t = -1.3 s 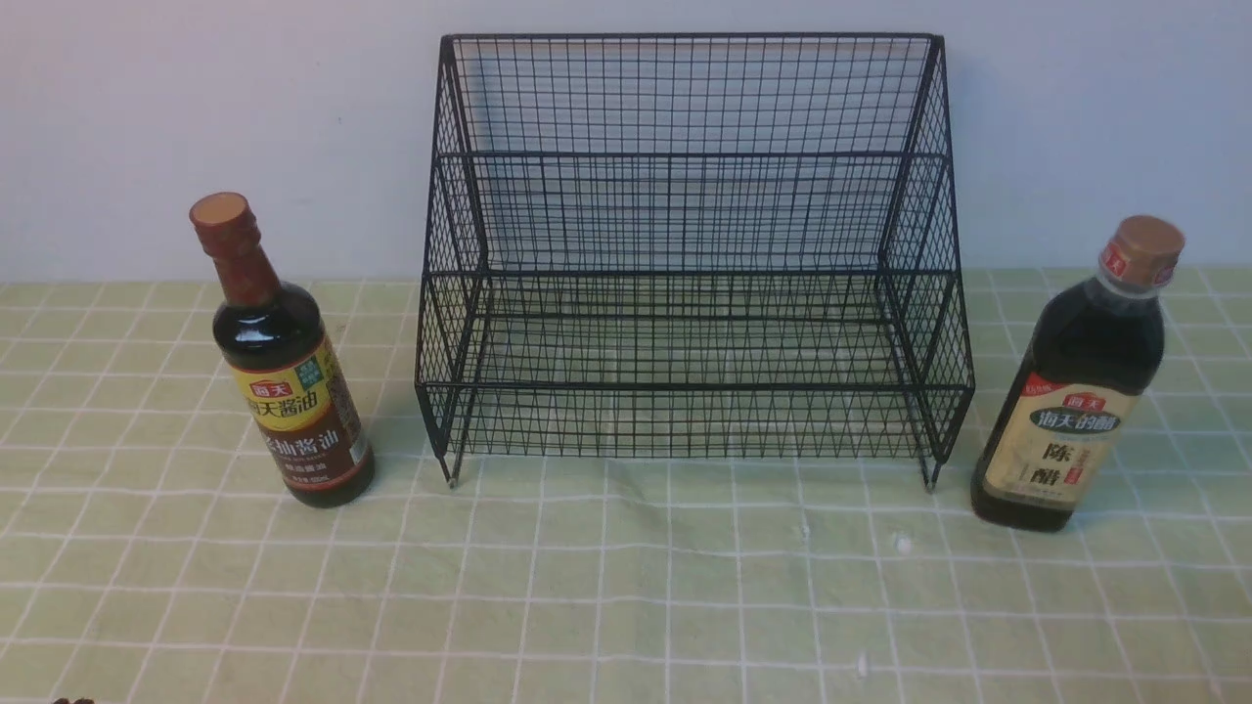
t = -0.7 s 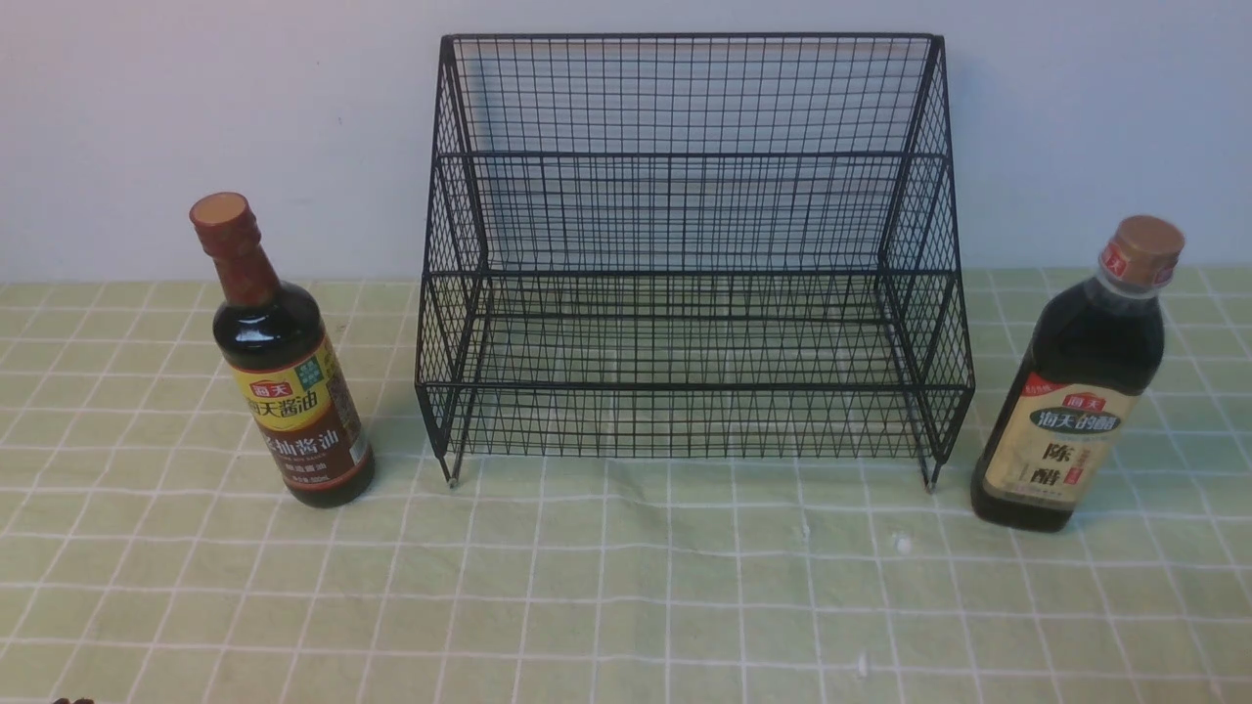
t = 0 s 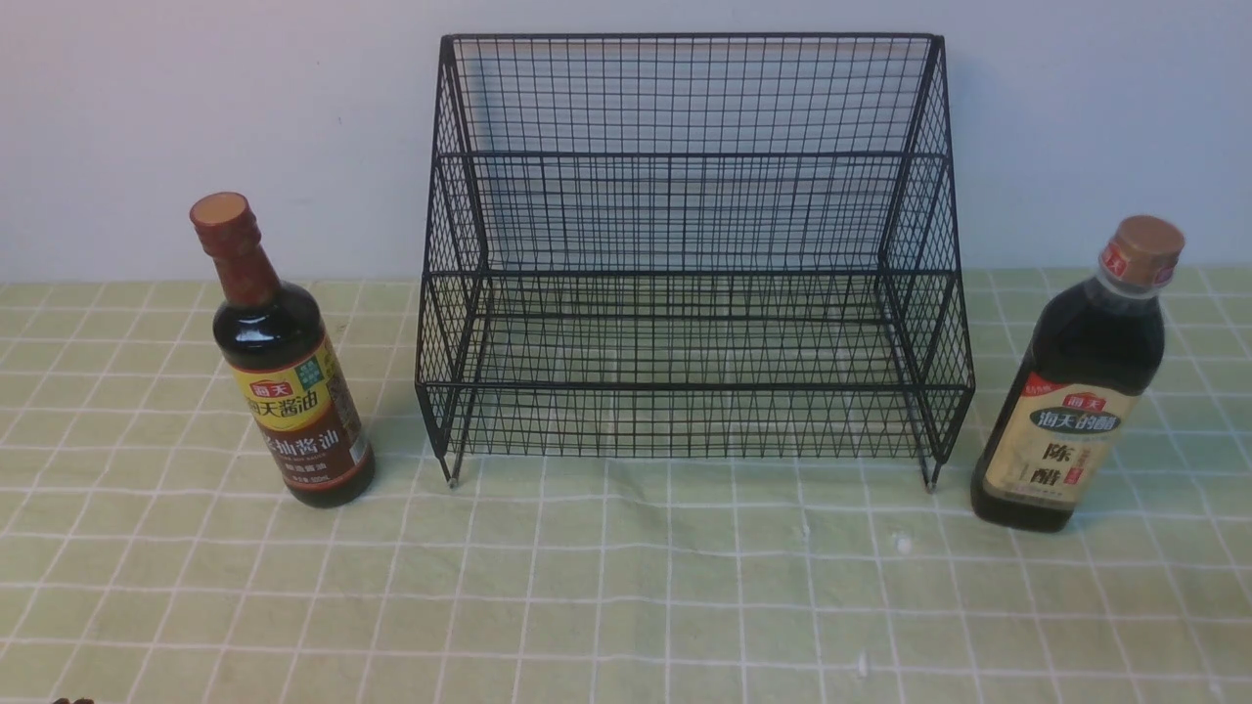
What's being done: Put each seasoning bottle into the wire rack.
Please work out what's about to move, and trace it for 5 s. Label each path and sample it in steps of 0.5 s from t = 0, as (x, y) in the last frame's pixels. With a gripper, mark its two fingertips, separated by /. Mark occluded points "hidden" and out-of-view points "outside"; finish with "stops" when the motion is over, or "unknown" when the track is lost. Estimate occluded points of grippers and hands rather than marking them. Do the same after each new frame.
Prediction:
vinegar bottle with beige label: (1076, 383) (1076, 383) (1076, 383) (1076, 383) (1087, 369) (1121, 273) (1033, 106) (914, 101) (895, 170) (870, 230) (855, 227)
robot's right gripper: outside outside outside (1101, 222)/(1202, 227) (1076, 283)/(1135, 283) (1209, 74)/outside outside outside (885, 29)/(932, 27) (869, 117)/(915, 112) (877, 34)/(938, 26)

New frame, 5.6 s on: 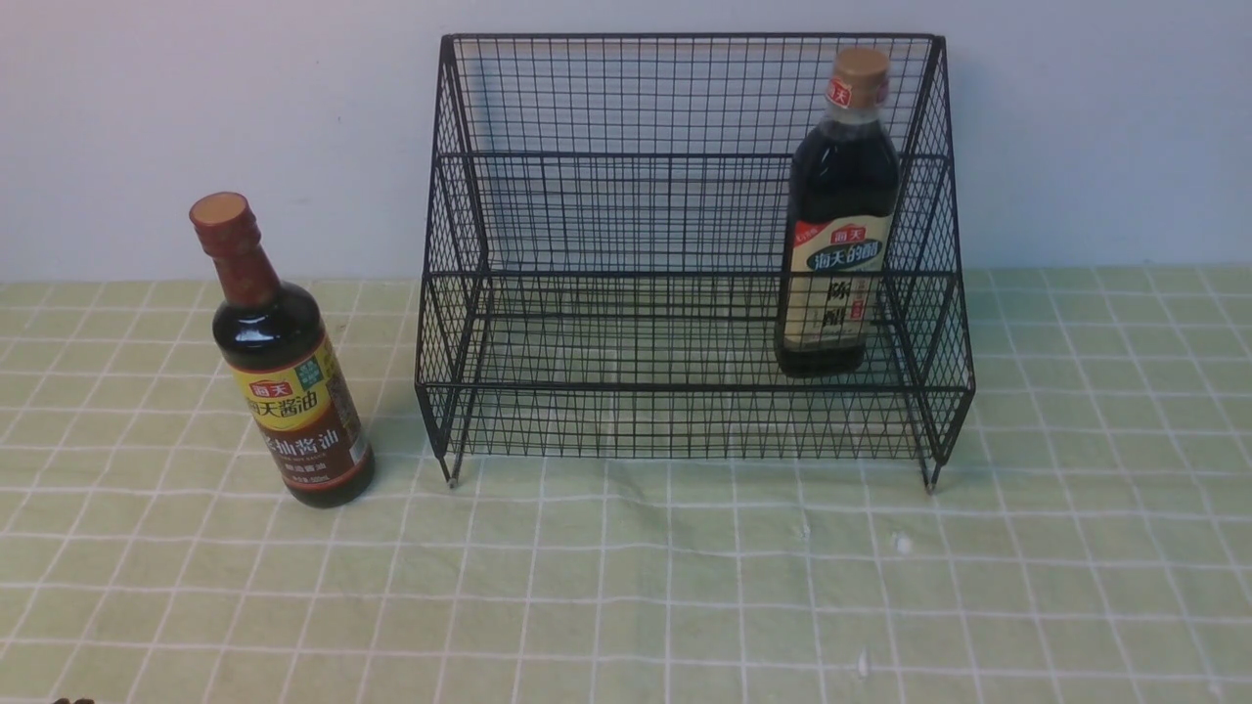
robot's left gripper: outside outside outside outside outside outside (57, 666)/(62, 666) outside (56, 177)/(119, 182) (190, 171)/(295, 176) (271, 231)/(321, 233)

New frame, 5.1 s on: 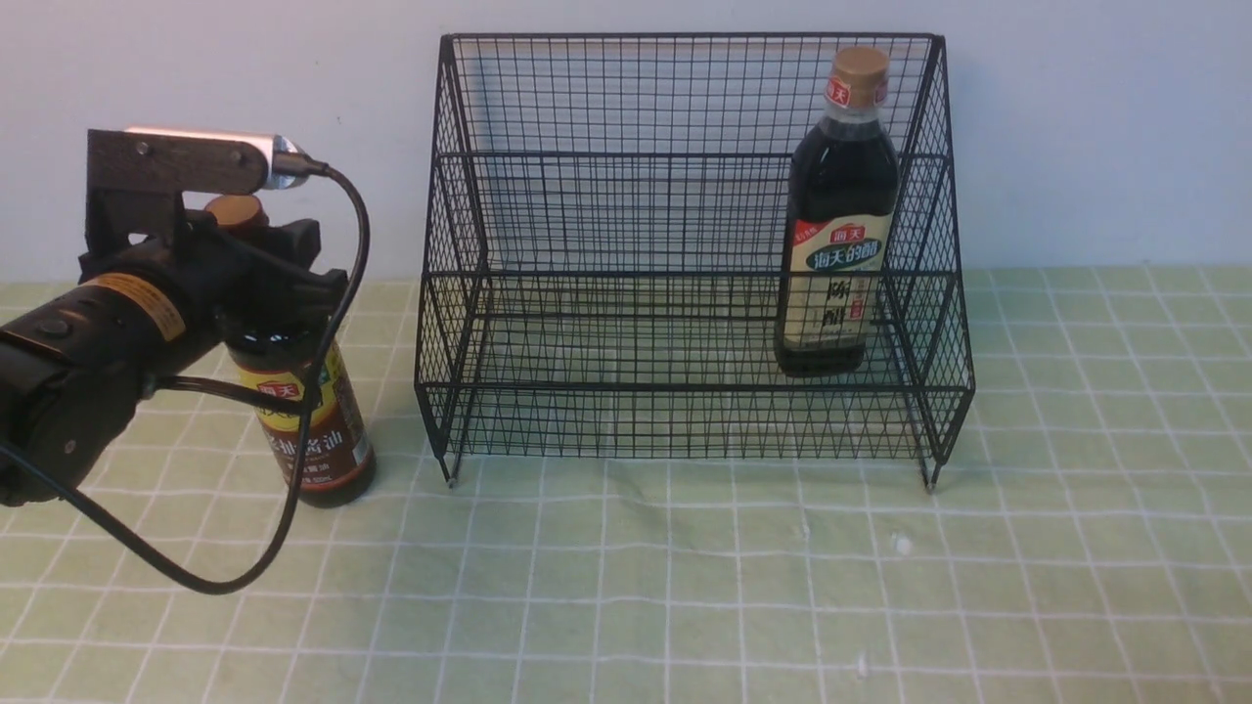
soy sauce bottle with yellow label: (290, 366) (279, 176) (342, 75) (516, 108) (523, 118) (530, 129) (541, 171) (551, 212) (557, 229) stops
robot's left gripper: (275, 235)/(315, 237) outside outside outside outside outside (578, 44)/(614, 53) (607, 90)/(639, 106) (586, 80)/(631, 95) (555, 3)/(607, 18) outside

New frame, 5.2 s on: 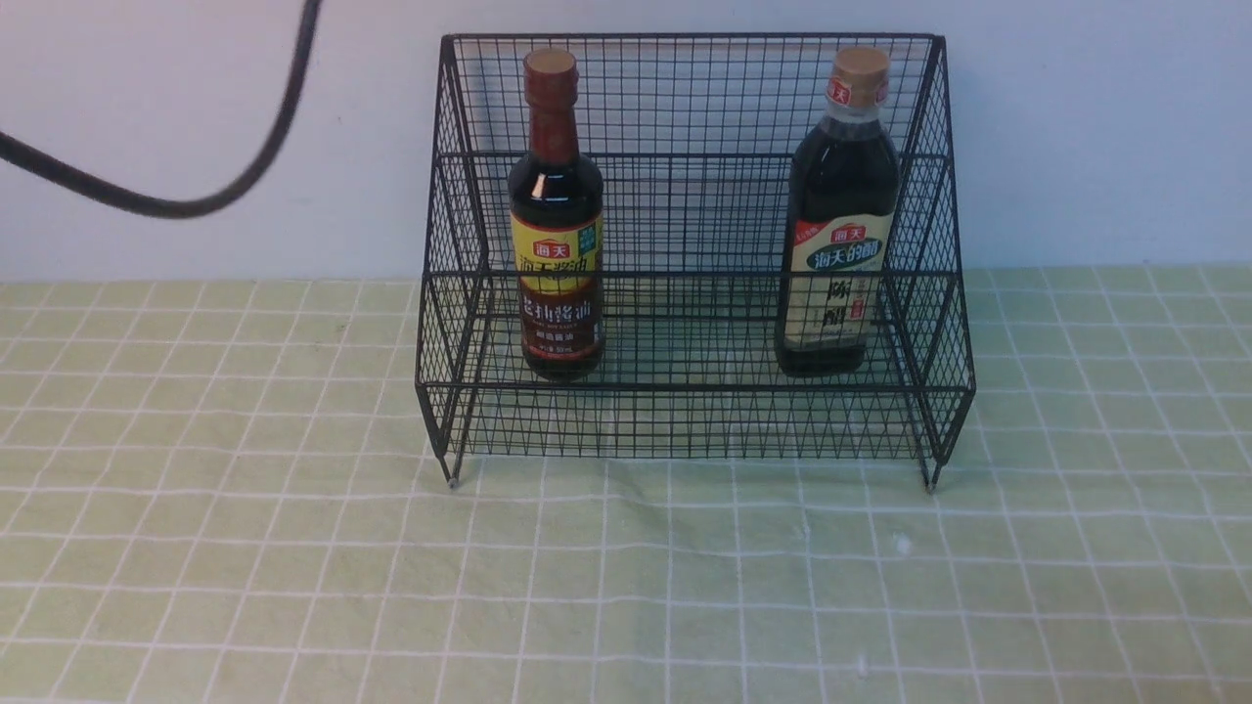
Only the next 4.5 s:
robot's left gripper: outside outside (143, 6)/(146, 6) outside outside outside outside stops

